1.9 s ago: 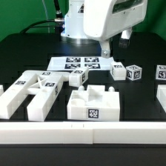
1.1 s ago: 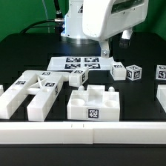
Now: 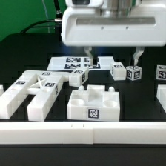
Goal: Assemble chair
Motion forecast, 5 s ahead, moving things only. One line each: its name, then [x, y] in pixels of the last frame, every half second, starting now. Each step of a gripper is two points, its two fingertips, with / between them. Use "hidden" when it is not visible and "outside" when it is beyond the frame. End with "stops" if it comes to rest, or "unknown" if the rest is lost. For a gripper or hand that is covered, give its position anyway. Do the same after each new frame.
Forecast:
white chair seat: [94, 103] [94, 103] [94, 103] [93, 103] [92, 103] [91, 104] [89, 104] [104, 107] [123, 112] [136, 112] [139, 112]
gripper: [97, 66]/[128, 66] [93, 76]/[124, 76] [91, 86]/[124, 86] [97, 97]/[129, 98] [95, 101]/[125, 100] [109, 101]/[113, 100] [110, 100]/[112, 100] [120, 102]/[121, 102] [141, 111]/[143, 110] [159, 111]/[161, 111] [157, 111]/[159, 111]

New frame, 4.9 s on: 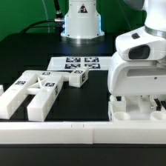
gripper: [159, 111]/[161, 110] [139, 102]/[164, 101] [125, 72]/[157, 71] [123, 72]/[156, 71] [117, 62]/[145, 60] [114, 62]/[142, 61] [107, 65]/[134, 63] [102, 63]/[128, 62] [101, 66]/[126, 65] [106, 70]/[131, 68] [106, 71]/[131, 69]

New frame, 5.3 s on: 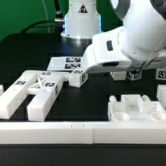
white chair leg: [118, 71] [118, 71] [117, 71] [117, 71] [121, 60] [124, 59] [128, 50] [132, 52] [137, 49] [139, 56] [149, 64]
white cube nut with markers: [134, 73] [134, 70] stops
gripper: [107, 74]/[131, 71] [109, 74]/[132, 71] [107, 75]/[129, 72] [112, 74]/[122, 73] [117, 61]/[128, 60] [118, 60]/[130, 59] [123, 47]/[136, 46] [125, 51]/[139, 50] [131, 43]/[146, 42] [135, 46]/[151, 45] [141, 53]/[158, 51]

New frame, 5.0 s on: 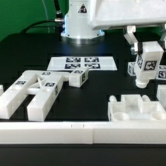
white chair seat: [139, 112] [139, 112] [139, 112] [139, 112] [138, 112] [138, 112] [139, 111] [141, 111] stops
white chair leg: [149, 64] [153, 72] [155, 79] [160, 88] [162, 93] [163, 96] stops
gripper: [141, 53]/[158, 51] [146, 60]/[163, 59] [148, 66]/[164, 65] [155, 76]/outside [159, 80]/outside [159, 86]/outside [160, 85]/outside [163, 86]/outside [153, 88]/outside [152, 79]/outside [152, 80]/outside

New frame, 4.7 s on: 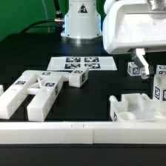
white chair seat: [142, 111] [142, 111] [142, 111] [142, 111] [143, 111] [145, 110] stops
gripper: [153, 76]/outside [152, 83]/outside [148, 84]/outside [157, 85]/outside [161, 85]/outside [162, 84]/outside [160, 84]/outside [158, 83]/outside [151, 83]/outside [155, 84]/outside [158, 88]/outside

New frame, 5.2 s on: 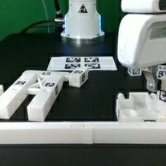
gripper: [158, 88]/outside [165, 86]/outside [162, 85]/outside [161, 84]/outside [157, 83]/outside [151, 85]/outside [155, 88]/outside [158, 90]/outside [163, 88]/outside [161, 87]/outside [161, 86]/outside

